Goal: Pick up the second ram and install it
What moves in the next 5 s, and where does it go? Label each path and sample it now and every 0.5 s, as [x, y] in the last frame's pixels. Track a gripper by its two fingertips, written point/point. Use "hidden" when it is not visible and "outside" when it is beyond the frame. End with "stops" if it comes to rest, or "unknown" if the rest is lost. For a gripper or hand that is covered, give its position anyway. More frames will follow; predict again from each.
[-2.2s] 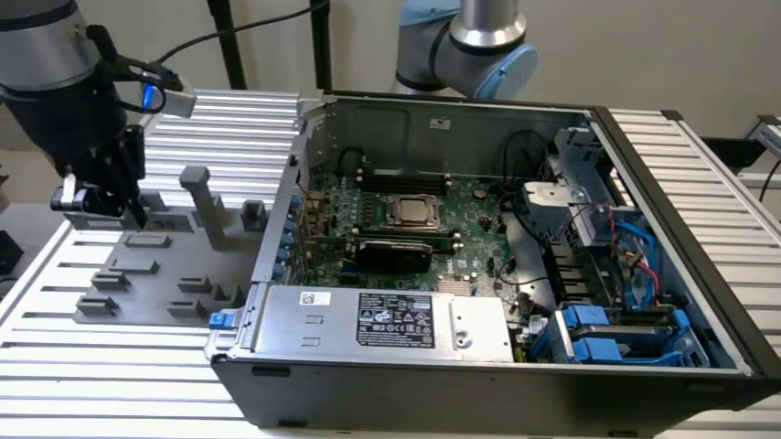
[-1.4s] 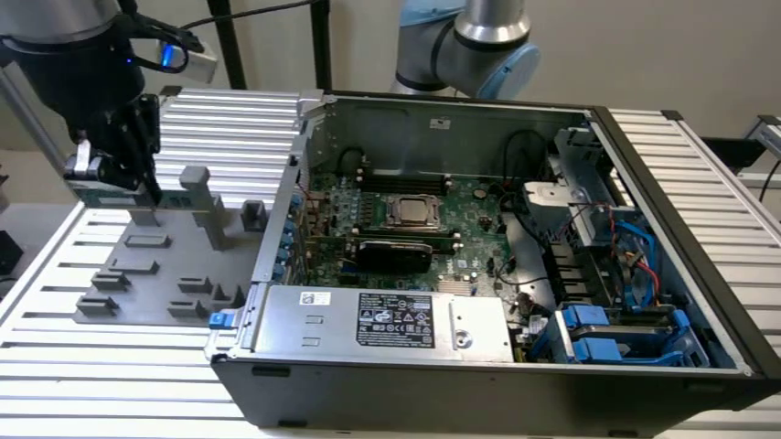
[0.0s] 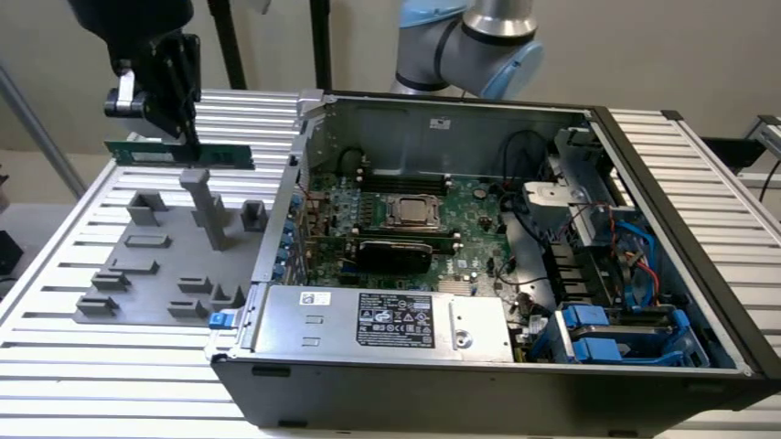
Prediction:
green RAM stick: [179, 155] [203, 151] [226, 148] [250, 145] [275, 144] [300, 144] [325, 143] [339, 141] [353, 140] [367, 141] [383, 144]
gripper: [193, 155]/[192, 158] [215, 148]/[214, 150] [239, 146]/[239, 148] [264, 146]/[263, 148] [288, 145]/[288, 148] [312, 145]/[312, 147] [335, 143]/[335, 146] [350, 141]/[350, 143] [361, 140]/[361, 142] [373, 140]/[373, 143] [391, 144]/[391, 146]

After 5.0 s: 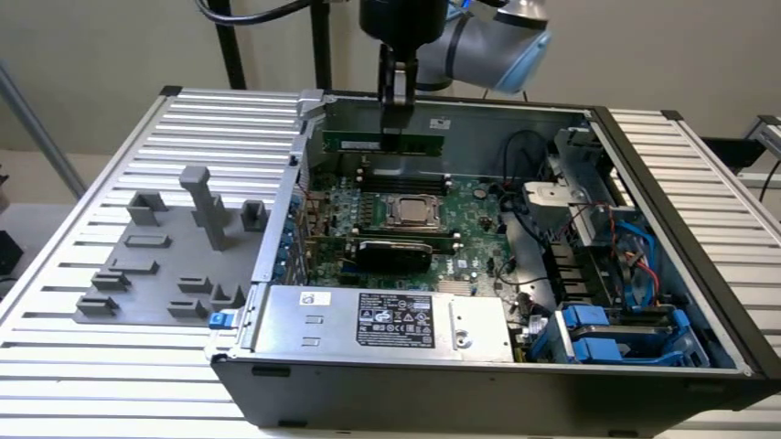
green RAM stick: [383, 144] [399, 151] [409, 156] [409, 159] [410, 162] [412, 164] [414, 166] stops
gripper: [391, 144]/[391, 146] [409, 151]/[409, 153] [416, 157]/[417, 159] [415, 161]/[415, 163] [414, 161]/[415, 163] [417, 164]/[418, 166] [422, 168]/[422, 170] stops

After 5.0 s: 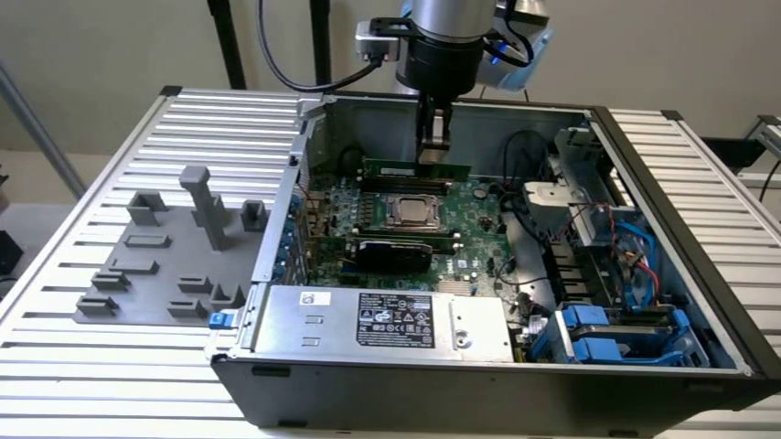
green RAM stick: [416, 171] [415, 176] [414, 182] [414, 187] [412, 191] [411, 196] [410, 202] [409, 207] [408, 213] [408, 218] [408, 221]
gripper: [422, 171]/[422, 173] [421, 176]/[421, 178] [420, 182]/[420, 183] [419, 187]/[419, 189] [418, 192]/[418, 194] [417, 197]/[417, 198] [415, 201]/[416, 203] [414, 207]/[414, 209] [412, 212]/[412, 214] [412, 218]/[412, 220] [412, 220]/[412, 222]

